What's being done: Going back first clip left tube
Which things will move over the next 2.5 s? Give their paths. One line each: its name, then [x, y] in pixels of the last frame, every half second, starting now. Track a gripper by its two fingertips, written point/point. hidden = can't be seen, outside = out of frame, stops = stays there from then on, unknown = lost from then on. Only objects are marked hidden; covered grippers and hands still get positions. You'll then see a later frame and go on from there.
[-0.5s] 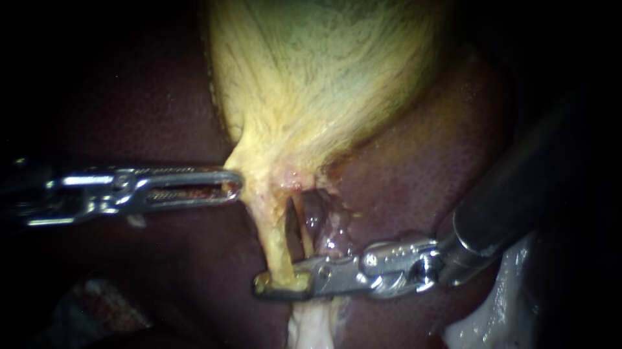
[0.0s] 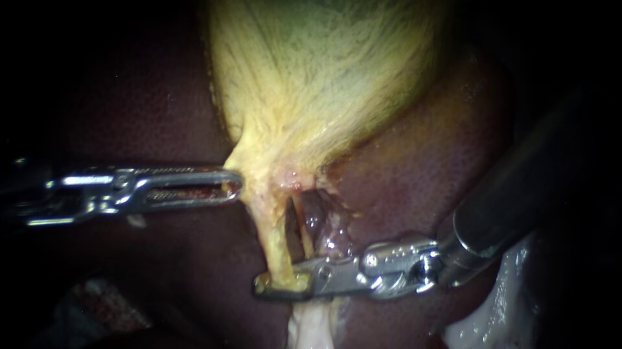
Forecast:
pale yellow surgical clip: [283, 282] [293, 268] [292, 268] [293, 268] stops
left gripper: [240, 178]/[240, 192] [239, 179]/[239, 193] [238, 177]/[238, 190] [245, 174]/[245, 186] [263, 170]/[262, 182] [277, 167]/[276, 178]
right gripper: [259, 277]/[256, 292] [278, 250]/[270, 304] [327, 225]/[324, 283] [362, 206]/[361, 268] [376, 198]/[375, 262] [388, 192]/[386, 258]

